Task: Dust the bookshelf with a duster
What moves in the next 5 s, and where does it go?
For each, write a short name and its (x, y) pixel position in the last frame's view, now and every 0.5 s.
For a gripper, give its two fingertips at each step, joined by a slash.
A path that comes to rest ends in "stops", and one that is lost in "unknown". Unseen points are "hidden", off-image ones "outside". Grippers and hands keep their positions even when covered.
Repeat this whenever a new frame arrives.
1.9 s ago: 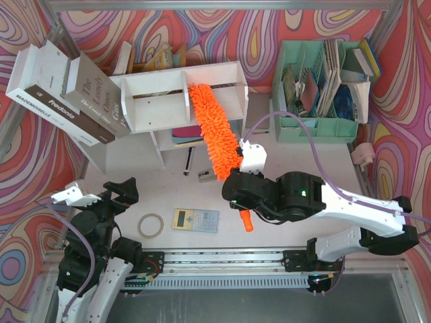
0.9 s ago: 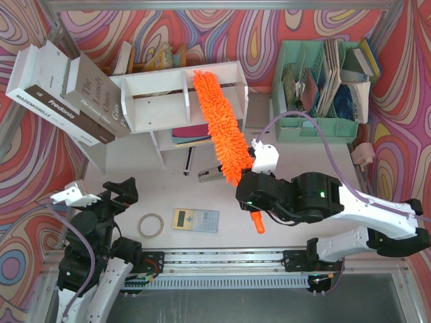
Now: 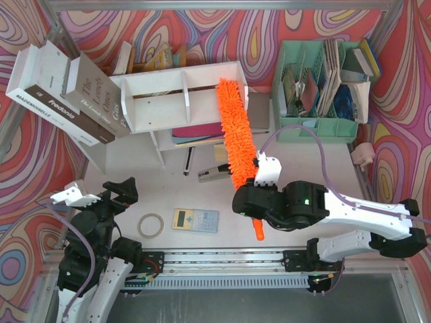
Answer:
orange fluffy duster: (240, 148) (237, 148) (234, 147) (218, 149) (220, 149) (224, 150) (219, 150) (217, 150) (217, 150) (223, 149) (232, 148)
robot's right gripper: (244, 203)/(251, 203) (228, 201)/(235, 200) (232, 200)/(239, 199) (222, 203)/(229, 202) (232, 200)/(239, 198) (223, 203)/(230, 202) (238, 202)/(245, 201) (229, 202)/(236, 201) (232, 201)/(239, 200) stops

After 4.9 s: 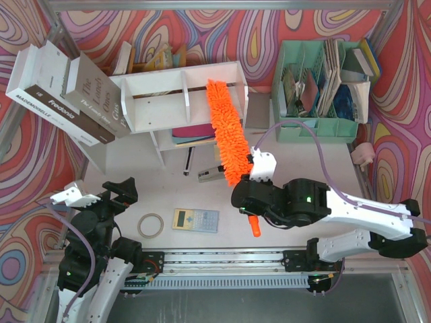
orange fluffy duster: (233, 148) (226, 150) (224, 148) (225, 112) (207, 121) (184, 145) (181, 154) (182, 153) (162, 159) (171, 159) (186, 156)
robot's right gripper: (238, 200)/(245, 199) (225, 202)/(232, 201) (233, 201)/(240, 200) (232, 183)/(239, 182) (209, 177)/(216, 175) (191, 204)/(198, 202) (189, 208)/(196, 206) (194, 211)/(200, 210) (176, 219)/(183, 216) (186, 214)/(193, 212) (191, 214)/(199, 213)

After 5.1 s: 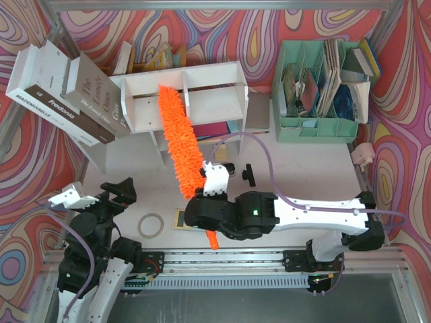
orange fluffy duster: (187, 156) (161, 159) (162, 148) (189, 156) (191, 155) (191, 135) (179, 145) (167, 152) (171, 159) (171, 147) (170, 162)
robot's right gripper: (195, 213)/(202, 211) (174, 217)/(181, 215) (178, 210)/(185, 207) (199, 212)/(206, 211) (199, 212)/(206, 211) (193, 201)/(200, 200) (190, 217)/(197, 215) (183, 209)/(190, 207) (187, 221)/(194, 219) (186, 206)/(193, 204) (186, 216)/(193, 213)

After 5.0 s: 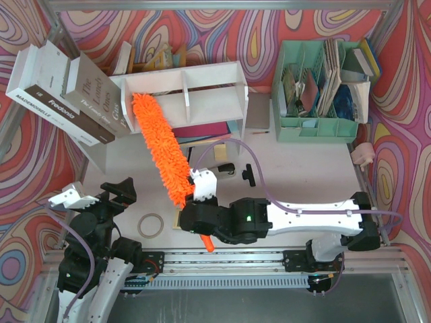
orange fluffy duster: (170, 162) (170, 163) (196, 162) (205, 175) (209, 185) (213, 188) (208, 182) (213, 177) (230, 173) (226, 173) (236, 171)
robot's right gripper: (187, 217)/(194, 214) (187, 218)/(194, 215) (216, 219)/(222, 216) (237, 237)/(243, 233) (247, 238)/(251, 234) (255, 236)/(260, 231) (243, 229)/(248, 225) (220, 225)/(226, 222) (252, 215)/(258, 214) (221, 220)/(227, 218) (249, 216)/(256, 215)

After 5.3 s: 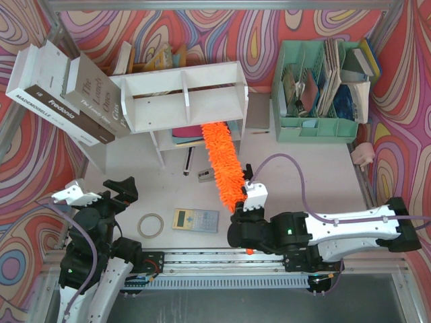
orange fluffy duster: (228, 172) (246, 170) (244, 168) (242, 166) (239, 164) (229, 165) (213, 168) (198, 170) (190, 169) stops
robot's right gripper: (233, 218)/(239, 216) (249, 216)/(255, 216) (248, 215)/(254, 215) (247, 217)/(253, 216) (240, 207)/(246, 206) (233, 209)/(240, 208) (220, 215)/(226, 213) (207, 210)/(213, 209) (200, 210)/(206, 208) (201, 218)/(207, 216) (200, 215)/(206, 212)

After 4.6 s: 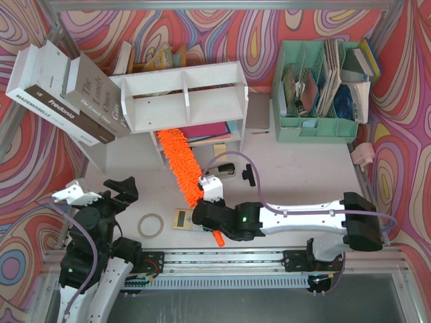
orange fluffy duster: (189, 173) (189, 172) (191, 174) (194, 175) (201, 179) (205, 192) (209, 201) (214, 200) (218, 194) (220, 188) (215, 187)
robot's right gripper: (201, 218)/(207, 215) (202, 218)/(208, 215) (205, 214)/(211, 211) (209, 224)/(215, 221) (225, 225)/(230, 221) (242, 236)/(246, 232) (246, 246)/(250, 241) (243, 237)/(248, 234) (233, 234)/(238, 231) (232, 230)/(238, 229) (221, 230)/(227, 228)

